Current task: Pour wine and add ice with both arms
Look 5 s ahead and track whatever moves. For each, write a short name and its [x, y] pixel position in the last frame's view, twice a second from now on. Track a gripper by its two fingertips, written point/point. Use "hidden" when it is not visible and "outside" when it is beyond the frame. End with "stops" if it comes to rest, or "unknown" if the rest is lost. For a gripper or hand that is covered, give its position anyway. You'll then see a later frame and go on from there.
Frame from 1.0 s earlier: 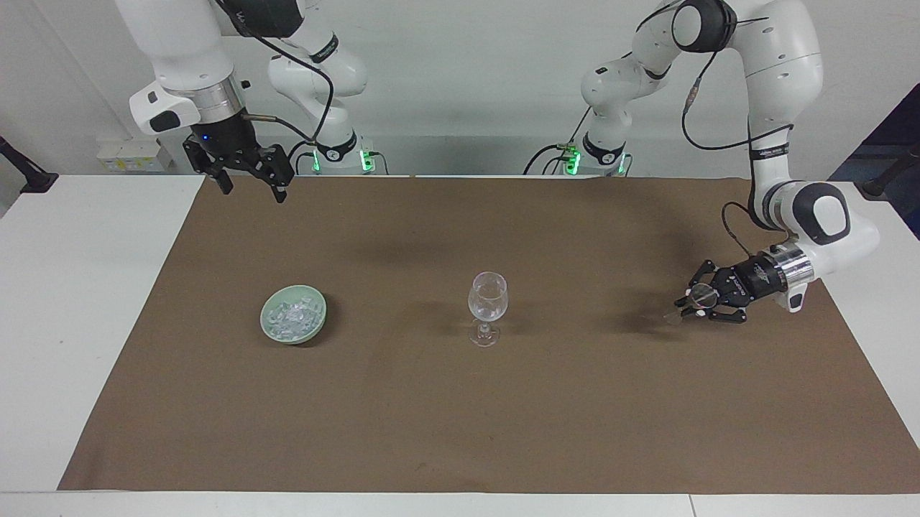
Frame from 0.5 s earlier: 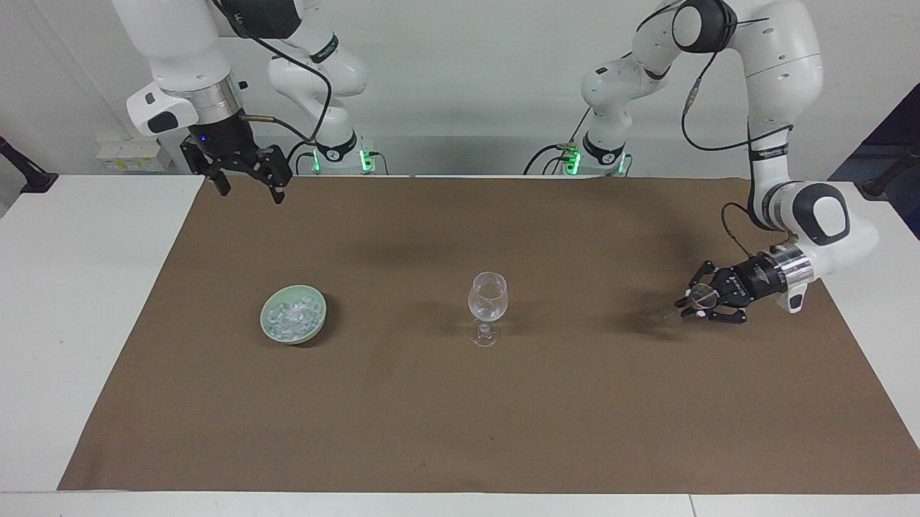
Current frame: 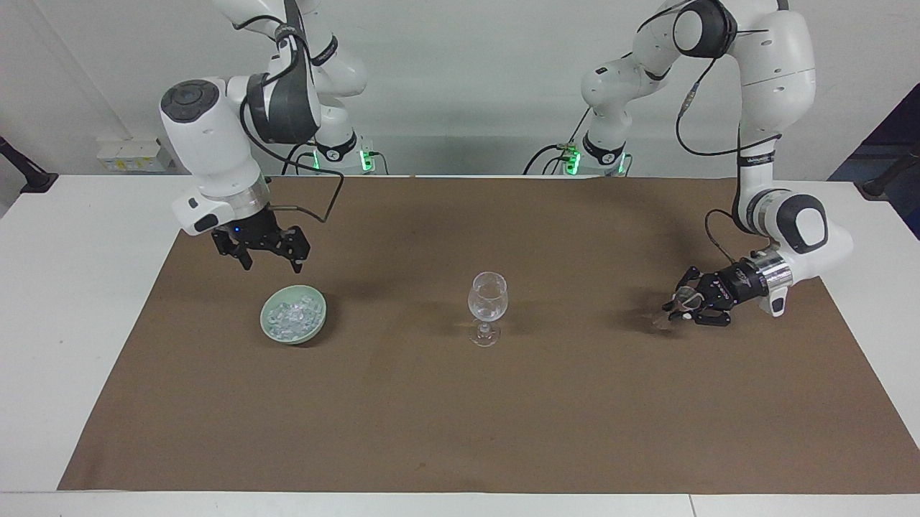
clear ice cube: [293, 316] [293, 316] [293, 316] [293, 316] [293, 316] [283, 298] [271, 264] [262, 241] [268, 234] [322, 235] [387, 242]
robot's left gripper: [671, 319]/[666, 311] [670, 321]/[664, 313] [664, 323]/[658, 315] [663, 324]/[657, 315] [664, 326]/[655, 314] [670, 332]/[654, 307] [679, 329]/[659, 295] [690, 321]/[674, 288] [712, 318]/[700, 288] [728, 302]/[726, 279] [719, 291]/[738, 277]
robot's right gripper: [251, 266]/[297, 269] [266, 299]/[309, 300] [271, 310]/[312, 313] [283, 315]/[307, 316] [290, 316]/[301, 317] [280, 305]/[293, 305] [266, 261]/[279, 262] [255, 234]/[269, 236] [257, 232]/[271, 234] [318, 232]/[332, 234] [391, 241]/[404, 244]

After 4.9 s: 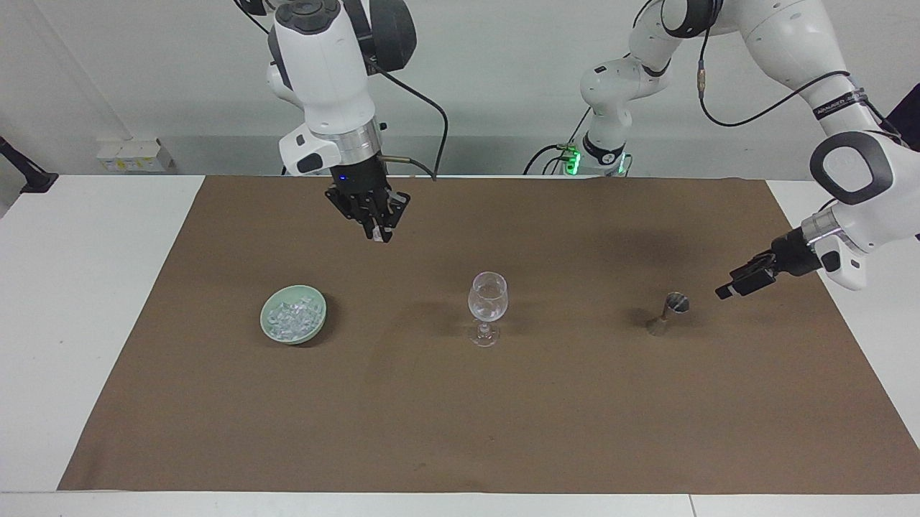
clear ice cube: [378, 237] [418, 260] [471, 279] [483, 281] [485, 285] [487, 285] [489, 300] stops
robot's left gripper: [721, 294]/[735, 278] [711, 277]/[744, 271] [714, 255]/[758, 254] [698, 203]/[746, 204] [705, 191]/[754, 194] stops
robot's right gripper: [376, 235]/[389, 238] [431, 266]/[443, 269] [469, 278]/[481, 281] [482, 282]/[494, 285] [480, 284]/[492, 287] [480, 284]/[492, 287] [480, 281]/[498, 286] [481, 280]/[498, 284] [453, 253]/[479, 260] [335, 220]/[381, 233] [267, 182]/[315, 193]

